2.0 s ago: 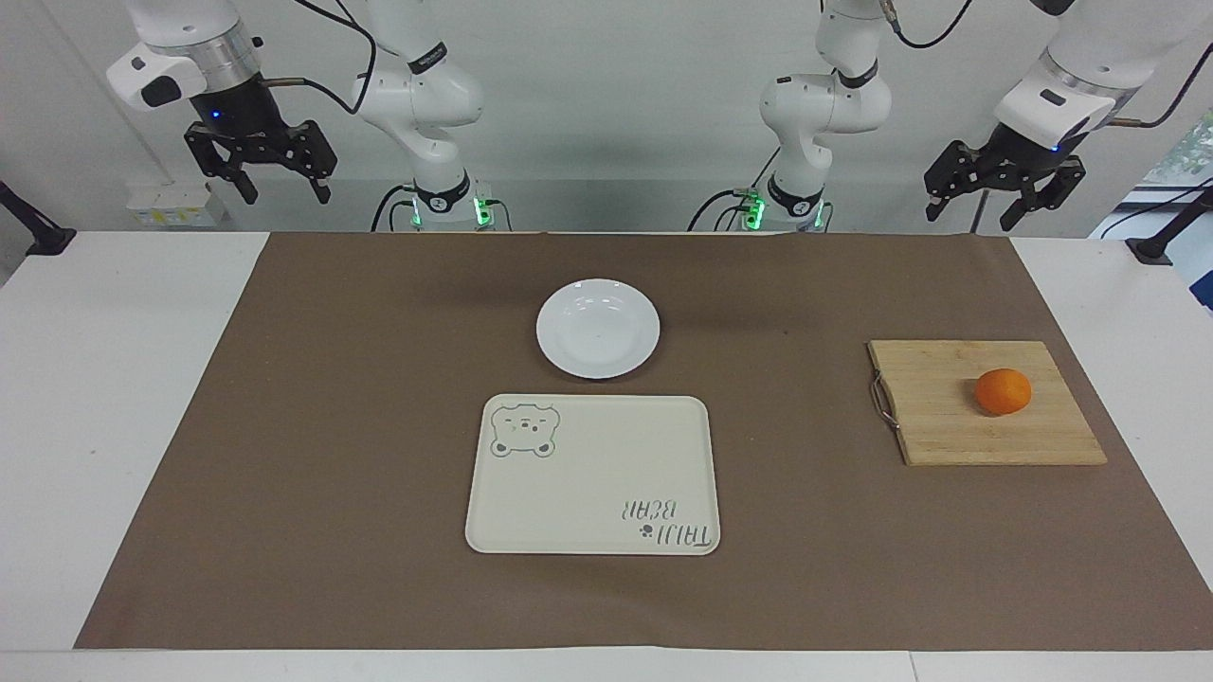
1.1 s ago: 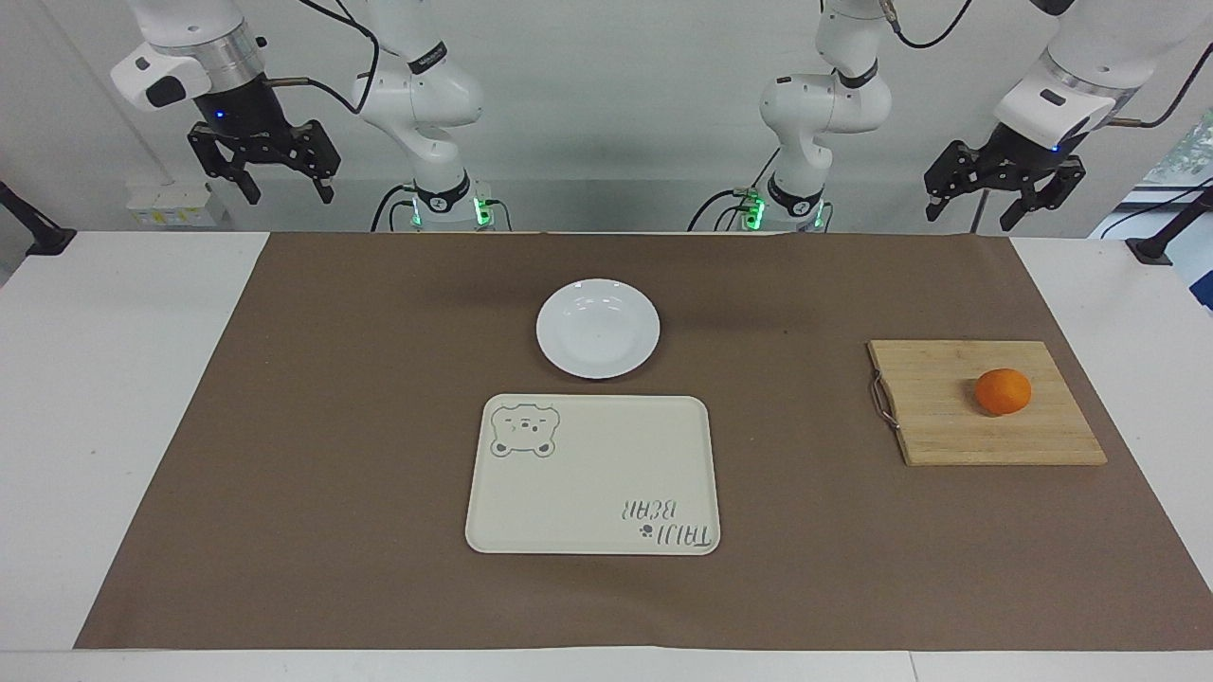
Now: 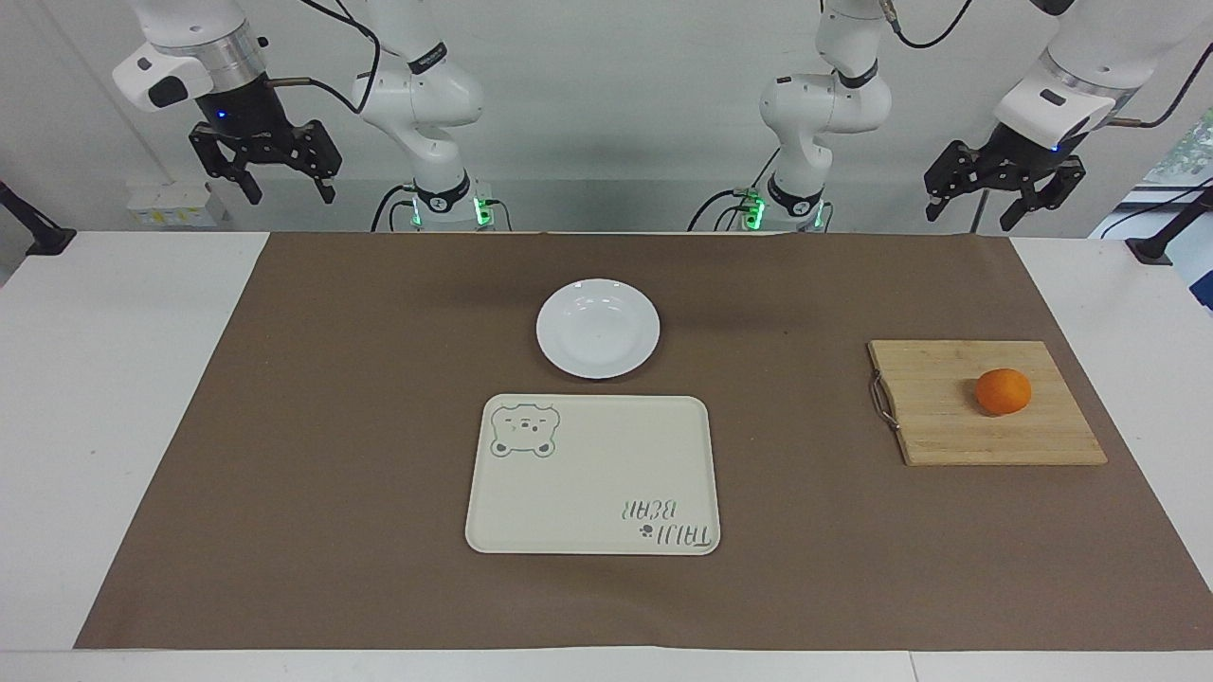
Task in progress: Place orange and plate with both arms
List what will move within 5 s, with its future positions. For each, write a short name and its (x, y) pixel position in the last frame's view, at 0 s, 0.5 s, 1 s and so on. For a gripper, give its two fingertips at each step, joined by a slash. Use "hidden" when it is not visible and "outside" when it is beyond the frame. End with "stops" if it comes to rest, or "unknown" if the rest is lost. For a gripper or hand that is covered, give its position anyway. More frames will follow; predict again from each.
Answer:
robot's left gripper: (936, 216)/(1006, 224) (936, 216)/(1006, 224) (935, 216)/(1005, 224) (931, 216)/(1001, 224) (936, 220)/(1006, 228) (951, 226)/(1022, 232) (1030, 300)/(1102, 304) (1045, 361)/(1111, 368) (1006, 386)/(1061, 393) (988, 393)/(1041, 400) (989, 395)/(1030, 400)

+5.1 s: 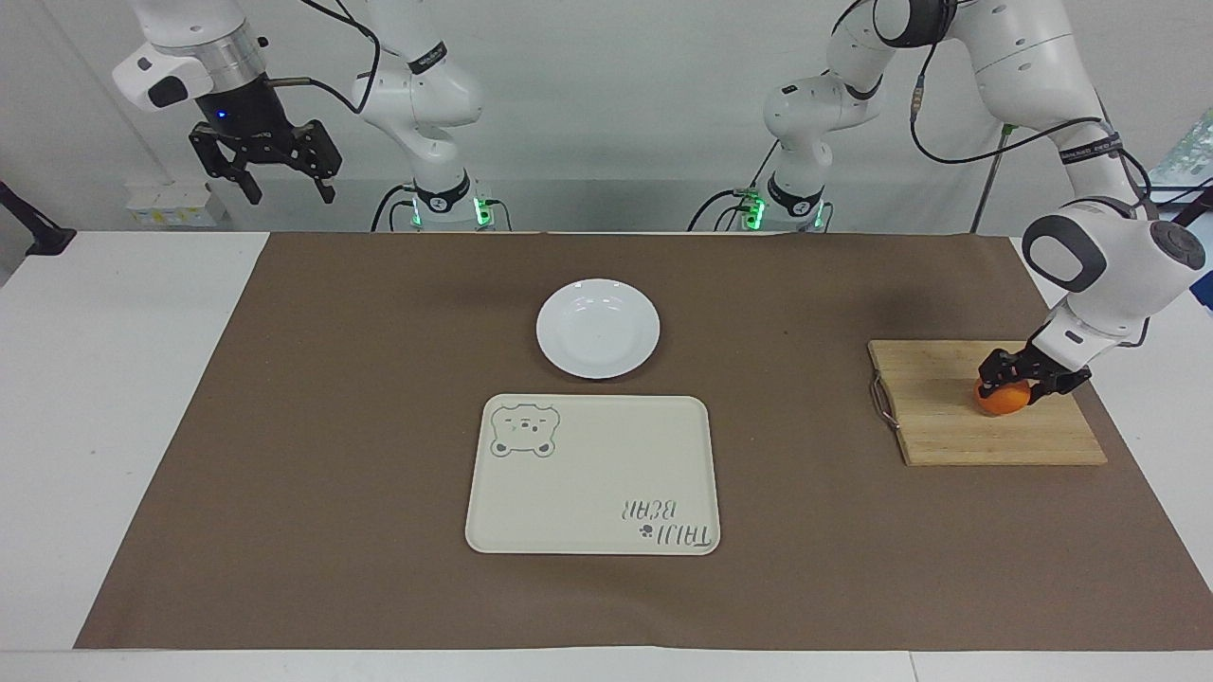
orange: (1003, 392) (1002, 390) (930, 373) (771, 357) (676, 332) (591, 324) (594, 324) (594, 325) (572, 330) stops
robot's left gripper: (989, 395)/(1030, 400) (955, 377)/(1000, 389) (830, 372)/(873, 387) (693, 342)/(734, 351) (594, 310)/(633, 319) (569, 326)/(605, 335) (581, 328)/(629, 337) (650, 321)/(706, 328) (823, 276)/(893, 289) (921, 209)/(995, 221) (949, 203)/(1022, 213)
robot's right gripper: (259, 198)/(327, 198) (259, 198)/(327, 198) (259, 198)/(327, 198) (259, 198)/(327, 198) (259, 198)/(327, 198) (259, 198)/(327, 198) (254, 197)/(322, 198) (262, 189)/(332, 187) (314, 231)/(377, 222) (388, 292)/(440, 279) (447, 331)/(489, 313)

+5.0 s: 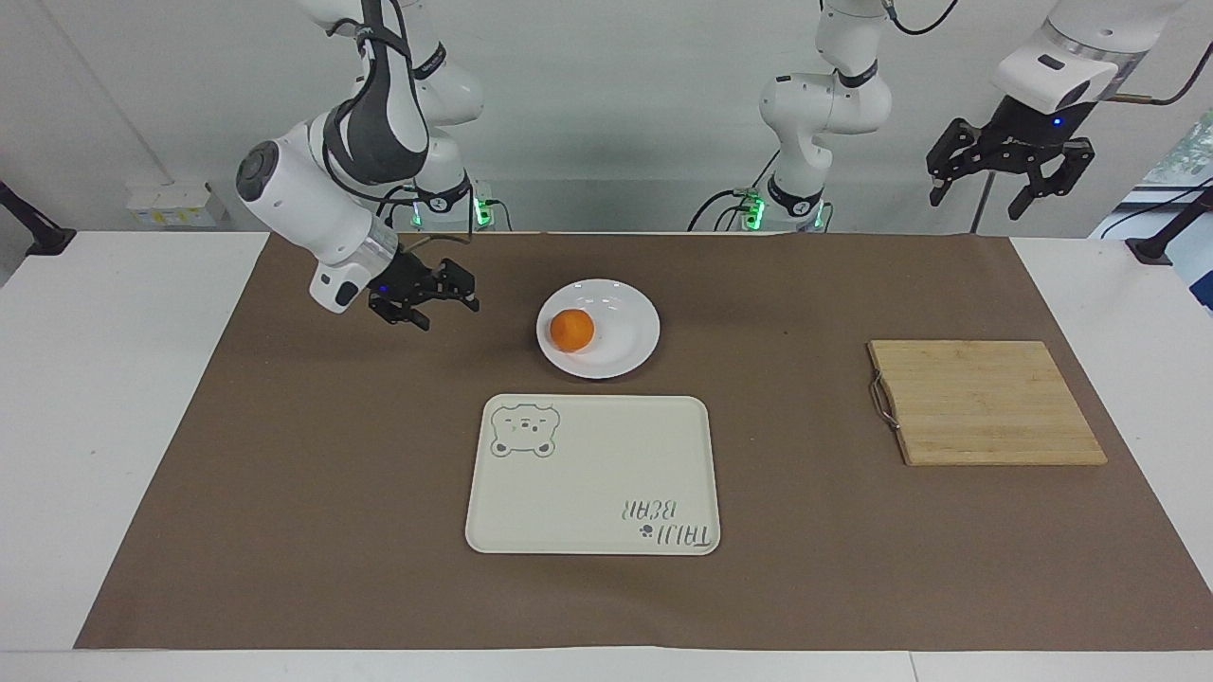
orange: (572, 330) (572, 330) (572, 330) (576, 333) (593, 343) (616, 337) (616, 343) (635, 343) (638, 341) (628, 350) (600, 379)
white plate: (597, 328) (597, 328) (597, 328) (597, 328) (598, 328) (601, 328) (605, 328) (618, 329) (623, 327) (615, 335) (591, 364)
robot's right gripper: (449, 331)/(491, 313) (493, 326)/(525, 308) (519, 331)/(548, 315) (524, 329)/(553, 314) (542, 326)/(552, 321) (549, 322)/(550, 322) (555, 323)/(557, 322) (564, 322)/(566, 321) (569, 320)/(570, 319) (553, 327)/(554, 326) (519, 366)/(520, 365)

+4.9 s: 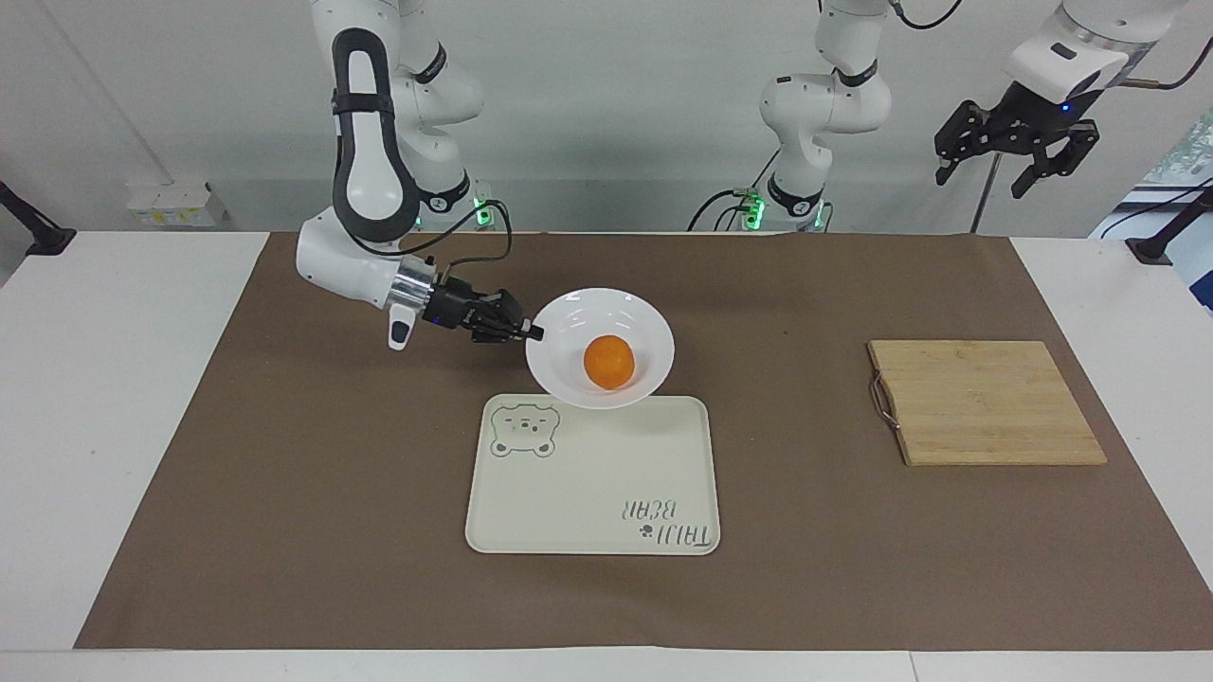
orange: (608, 362) (574, 431) (573, 493) (613, 500) (616, 497) (610, 487) (608, 477) stops
white plate: (599, 349) (566, 411) (566, 467) (604, 473) (605, 470) (599, 463) stops
robot's right gripper: (528, 352)/(530, 351) (495, 406)/(497, 405) (511, 447)/(512, 446) (548, 448)/(549, 448) (539, 449)/(540, 448) (540, 443)/(542, 443) (533, 453)/(547, 448) (489, 451)/(529, 440) (431, 433)/(482, 429) (366, 382)/(424, 381) (303, 295)/(366, 298)

